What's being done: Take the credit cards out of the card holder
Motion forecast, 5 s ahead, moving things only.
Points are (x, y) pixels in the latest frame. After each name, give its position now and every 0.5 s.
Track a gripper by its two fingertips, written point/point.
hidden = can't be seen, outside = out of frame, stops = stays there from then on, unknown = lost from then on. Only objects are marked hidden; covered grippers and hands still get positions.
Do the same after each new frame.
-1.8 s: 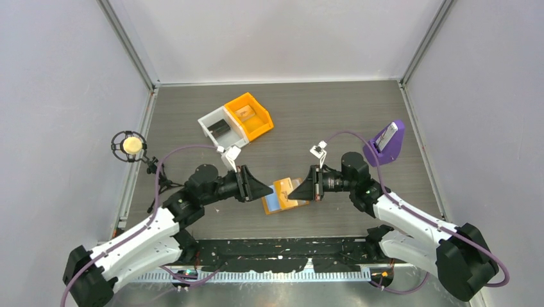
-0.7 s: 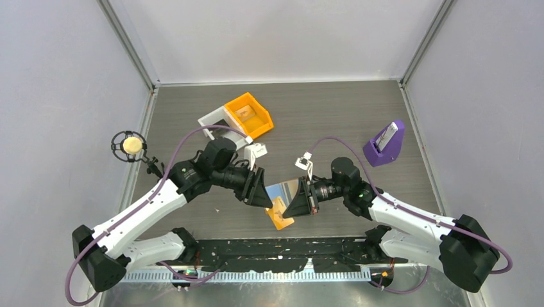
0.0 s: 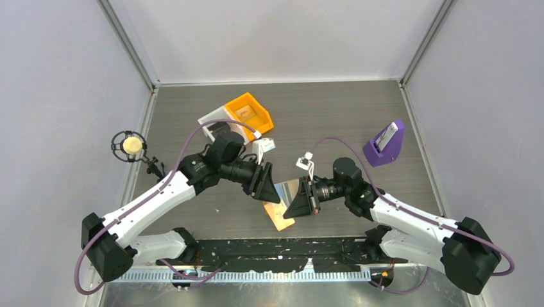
gold credit card: (279, 214) (277, 207) (270, 178) (258, 132) (247, 111) stops
robot's left gripper: (275, 196)/(280, 200) (277, 201)/(278, 202) (270, 179)/(270, 180) (249, 117)/(249, 117) (239, 96)/(240, 96) (239, 100)/(240, 100) (237, 104)/(237, 104) (238, 104)/(238, 104) (238, 103)/(240, 101) (234, 104)/(239, 100) (240, 103)/(248, 99)
robot's right gripper: (284, 216)/(284, 215) (284, 216)/(284, 216) (284, 214)/(285, 206) (285, 211)/(289, 201) (286, 210)/(291, 201) (286, 205)/(293, 198) (286, 203)/(294, 196) (286, 203)/(295, 197) (286, 201)/(296, 195) (287, 201)/(298, 195) (289, 193)/(303, 189)

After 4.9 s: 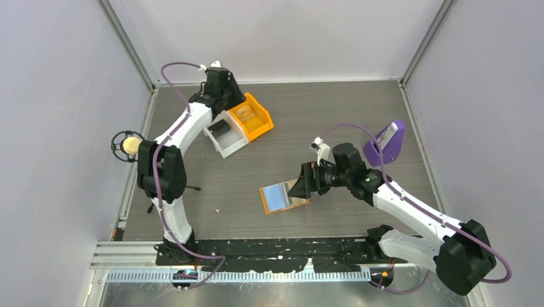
robot's left gripper: (238, 102)/(245, 98) (247, 144)/(253, 142) (259, 191)/(264, 191) (264, 198)/(270, 197) (270, 203)/(274, 202) (271, 202)/(274, 202) (271, 202)/(274, 202) (263, 195)/(269, 194) (259, 195)/(264, 194) (267, 199)/(268, 198) (270, 200)/(271, 200)
robot's right gripper: (289, 194)/(302, 189) (293, 198)/(307, 197) (295, 193)/(303, 193) (295, 193)/(304, 194) (294, 196)/(304, 196) (293, 195)/(300, 195) (291, 194)/(296, 194) (285, 197)/(289, 197) stops

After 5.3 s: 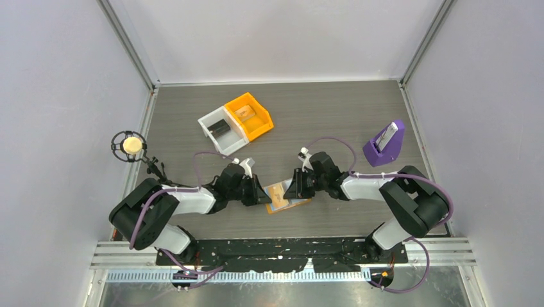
gold credit card: (277, 196) (280, 195) (284, 193) (289, 188) (290, 191) (290, 199) (287, 208) (286, 211) (285, 209) (284, 178) (264, 130)
robot's left gripper: (270, 200)/(271, 200) (270, 201)/(271, 200) (271, 201)/(271, 201) (271, 202)/(272, 201) (269, 184)/(275, 184) (268, 185)/(275, 189) (276, 190)/(281, 194) (280, 197)/(282, 198) (279, 199)/(279, 199) (281, 168)/(282, 168) (260, 126)/(260, 126)
robot's right gripper: (284, 197)/(286, 197) (287, 194)/(287, 194) (290, 193)/(290, 193) (296, 189)/(297, 189) (300, 192)/(300, 192) (300, 200)/(300, 200) (297, 207)/(297, 207) (295, 208)/(295, 208) (295, 209)/(295, 206) (298, 197)/(306, 188) (305, 193)/(316, 185)

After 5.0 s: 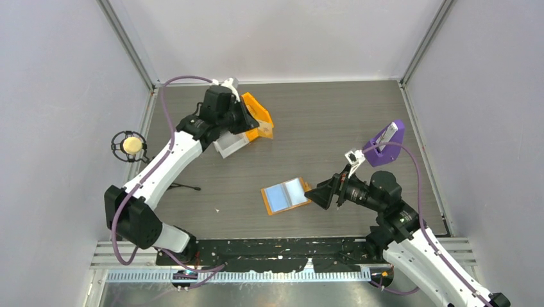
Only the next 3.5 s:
gold credit card: (264, 129) (247, 112) stops
robot's left gripper: (258, 124)/(258, 123) (237, 105)/(238, 105) (238, 99)/(238, 99) (235, 107)/(235, 107) (237, 108)/(237, 108) (235, 106)/(237, 104) (231, 106)/(237, 101) (232, 117)/(252, 109)
robot's right gripper: (305, 193)/(317, 185) (306, 193)/(319, 185) (305, 193)/(318, 186) (302, 193)/(317, 186) (302, 191)/(317, 184) (302, 190)/(318, 183) (304, 188)/(320, 182) (310, 176)/(330, 172)

